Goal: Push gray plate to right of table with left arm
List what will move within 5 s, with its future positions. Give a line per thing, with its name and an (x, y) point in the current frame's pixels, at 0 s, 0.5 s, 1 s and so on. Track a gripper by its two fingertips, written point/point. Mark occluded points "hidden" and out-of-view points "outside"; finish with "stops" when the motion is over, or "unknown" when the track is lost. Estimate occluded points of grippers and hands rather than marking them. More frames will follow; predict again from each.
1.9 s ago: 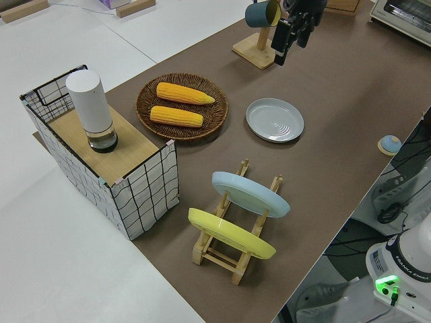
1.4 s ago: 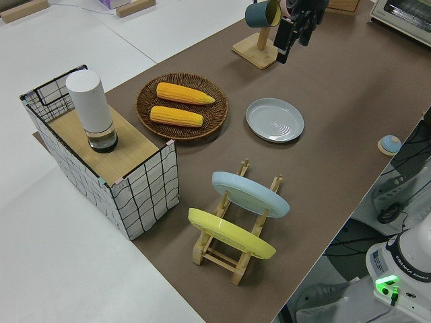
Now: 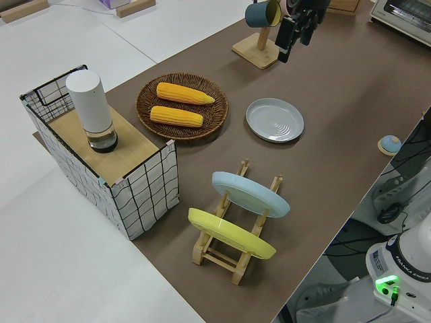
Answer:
black robot gripper: (283, 61)/(304, 44) (276, 76)/(297, 59) (270, 91)/(289, 74) (263, 107)/(282, 90) (257, 127)/(274, 110) (256, 141)/(273, 123) (256, 146)/(272, 128) (256, 148)/(270, 131) (258, 145)/(267, 134) (259, 143)/(264, 137) (265, 138)/(268, 134)

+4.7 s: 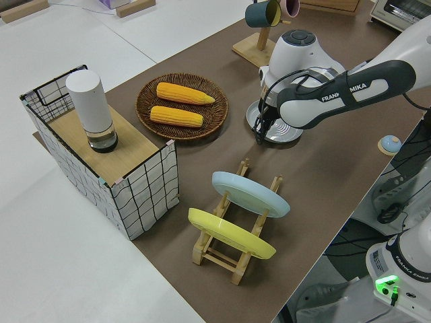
gray plate: (275, 121) (282, 116) (289, 111) (297, 105) (310, 98) (323, 92) (335, 84) (347, 77) (354, 73) (360, 70) (366, 67)
black robot gripper: (260, 142)/(263, 138) (268, 135)/(271, 131) (276, 129)/(279, 125) (285, 122)/(288, 118) (299, 114)/(302, 111) (313, 107)/(316, 104) (327, 100)/(330, 97) (340, 92)/(342, 89) (347, 88)/(349, 85) (352, 85)/(355, 82) (358, 82)/(361, 79)

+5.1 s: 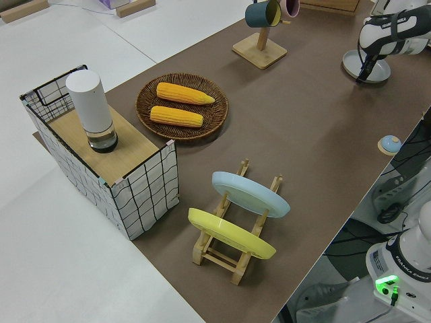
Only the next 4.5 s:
black robot gripper: (359, 81)/(362, 79) (350, 82)/(356, 74) (340, 83)/(350, 70) (323, 82)/(337, 68) (305, 81)/(323, 67) (290, 79)/(311, 64) (281, 74)/(304, 59) (271, 70)/(296, 54) (265, 66)/(291, 50) (263, 65)/(290, 48)

